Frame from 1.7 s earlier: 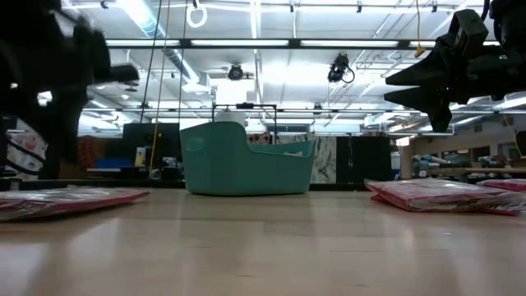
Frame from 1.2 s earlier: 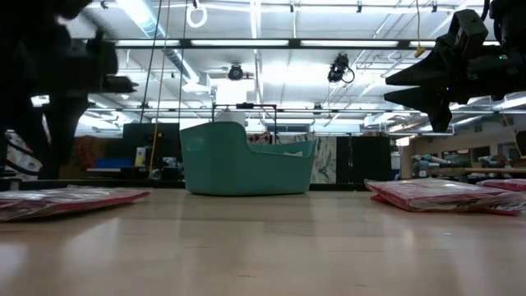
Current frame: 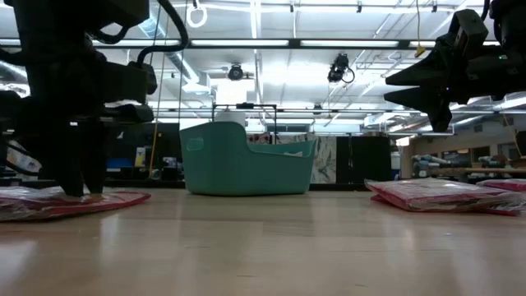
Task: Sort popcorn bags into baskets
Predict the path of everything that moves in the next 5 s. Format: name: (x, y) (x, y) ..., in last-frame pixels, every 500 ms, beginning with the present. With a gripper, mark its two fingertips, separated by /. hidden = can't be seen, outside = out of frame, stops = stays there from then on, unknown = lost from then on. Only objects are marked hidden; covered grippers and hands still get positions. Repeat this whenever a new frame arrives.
red popcorn bag: (59, 203) (63, 202) (64, 201) (64, 201) (63, 201) (62, 202) (62, 201) (71, 196) (89, 184) (110, 163) (162, 129)
robot's left gripper: (93, 198)/(74, 202) (97, 195)/(96, 196) (89, 174)/(86, 174) (41, 169)/(7, 174) outside outside outside (7, 213)/(6, 213) (41, 169)/(41, 169) (70, 146)/(70, 146) (121, 91)/(121, 91)
robot's right gripper: (384, 83)/(383, 98) (384, 83)/(383, 98) (384, 82)/(383, 97) (384, 83)/(383, 98) (384, 83)/(383, 98) (384, 83)/(383, 98) (384, 83)/(383, 98) (384, 83)/(383, 98) (384, 83)/(383, 98) (381, 73)/(381, 89) (365, 14)/(362, 32)

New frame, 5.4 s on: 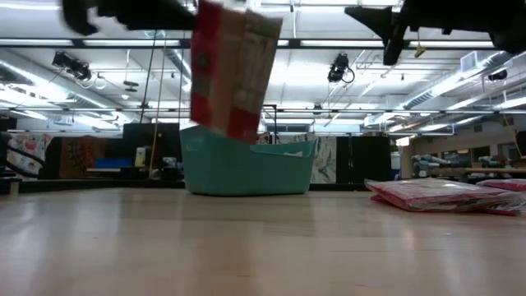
red popcorn bag: (234, 72) (258, 81) hidden hidden hidden hidden hidden hidden hidden hidden hidden
red popcorn bag: (440, 194) (440, 194) (440, 194) (440, 194) (440, 194) (440, 194) (440, 194) (440, 195) (443, 188) (390, 173) (310, 96)
robot's left gripper: (199, 27)/(199, 27) (247, 28)/(247, 28) (246, 97)/(246, 99) (240, 47)/(237, 42) (221, 66)/(220, 63) (210, 61)/(203, 56) (206, 67)/(199, 62) (201, 80)/(191, 75) (208, 85)/(199, 80) (204, 97)/(194, 92) (200, 45)/(191, 38)
robot's right gripper: outside/(345, 9) outside/(339, 7) outside (322, 10)/(319, 32) (314, 96)/(320, 106) (393, 138)/(402, 143) (420, 165)/(438, 176) (409, 177)/(425, 191) (426, 191)/(431, 196) (371, 142)/(371, 143) (294, 46)/(294, 46)

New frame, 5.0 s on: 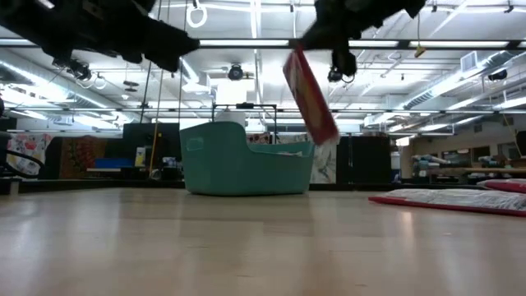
red popcorn bag: (310, 96) (242, 72) (218, 109) hidden hidden hidden hidden hidden hidden hidden hidden
white and red popcorn bag: (460, 201) (460, 201) (460, 201) (460, 201) (460, 201) (460, 201) (460, 201) (416, 200) (344, 199) (299, 198) (299, 198)
red popcorn bag: (519, 187) (519, 187) (519, 187) (519, 187) (519, 187) (519, 187) (519, 187) (496, 192) (456, 201) (422, 200) (422, 200)
red popcorn bag: hidden hidden hidden hidden hidden hidden hidden hidden (505, 197) (488, 198) (488, 198)
teal plastic basket: (247, 162) (247, 162) (241, 161) stops
robot's left gripper: (200, 45)/(191, 38) (166, 12)/(154, 4) (162, 18)/(151, 8) (162, 20)/(150, 11) (165, 24)/(155, 15) (164, 43)/(153, 34) (167, 43)/(157, 35) stops
robot's right gripper: (294, 46)/(294, 46) (238, 21)/(238, 21) (230, 76)/(230, 76) (268, 123)/(270, 125) (297, 91)/(303, 97) (321, 80)/(328, 86) (455, 132)/(463, 133) outside (358, 168)/(367, 173) (290, 81)/(296, 94) (307, 113)/(314, 122)

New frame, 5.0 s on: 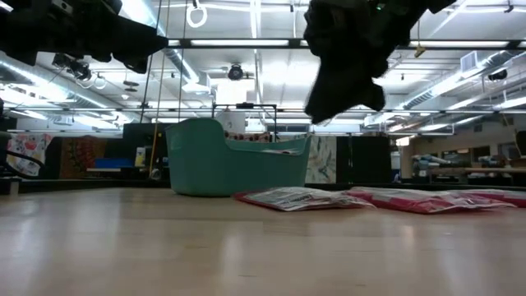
red popcorn bag: (422, 200) (425, 200) (427, 200) (429, 201) (429, 201) (424, 199) (421, 180) (332, 109) (251, 75) (237, 110) (246, 144)
robot's right gripper: (307, 113)/(314, 122) (341, 133)/(347, 135) (357, 180)/(367, 176) (428, 180)/(427, 172) (384, 192)/(389, 181) (398, 216)/(398, 206) (398, 178)/(398, 178) (312, 72)/(312, 72) (236, 24)/(237, 24) (229, 78)/(230, 78) (209, 89)/(215, 94)

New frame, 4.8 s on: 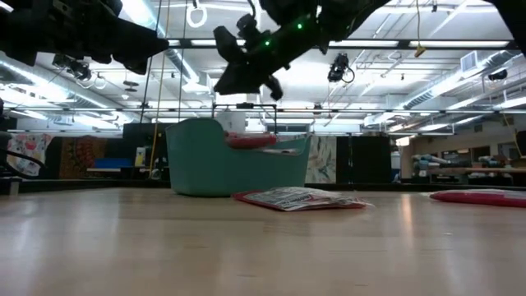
red popcorn bag: (488, 198) (488, 198) (488, 198) (488, 198) (488, 198) (488, 198) (488, 198) (488, 198) (488, 198) (480, 198) (437, 198)
robot's right gripper: (215, 87)/(219, 90) (226, 81)/(231, 87) (268, 102)/(273, 105) (265, 95)/(271, 99) (253, 134)/(259, 135) (266, 155)/(272, 154) (251, 123)/(257, 124) (250, 98)/(254, 102) (394, 149)/(397, 147) (493, 173)/(492, 167) (479, 201)/(481, 196)

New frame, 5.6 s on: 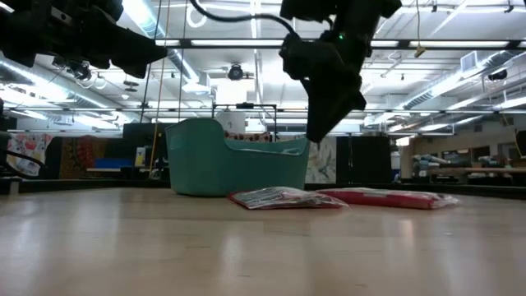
red popcorn bag: (386, 197) (386, 197) (386, 197) (386, 197) (387, 197) (388, 198) (391, 198) (378, 190) (367, 191) (355, 192) (344, 192)
robot's left gripper: (166, 52)/(157, 45) (166, 52)/(157, 45) (166, 52)/(157, 45) (166, 52)/(157, 45) (166, 52)/(157, 45) (166, 52)/(157, 45) (166, 52)/(157, 45) (166, 53)/(157, 46) (165, 57)/(156, 50) (180, 73)/(172, 67) (181, 76)/(173, 70)
robot's right gripper: (310, 139)/(315, 142) (319, 146)/(324, 147) (326, 144)/(332, 146) (345, 149)/(355, 147) (356, 190)/(366, 186) (359, 194)/(365, 188) (375, 199)/(377, 195) (369, 183)/(369, 183) (333, 141)/(333, 141) (285, 158)/(292, 156) (317, 187)/(324, 177)

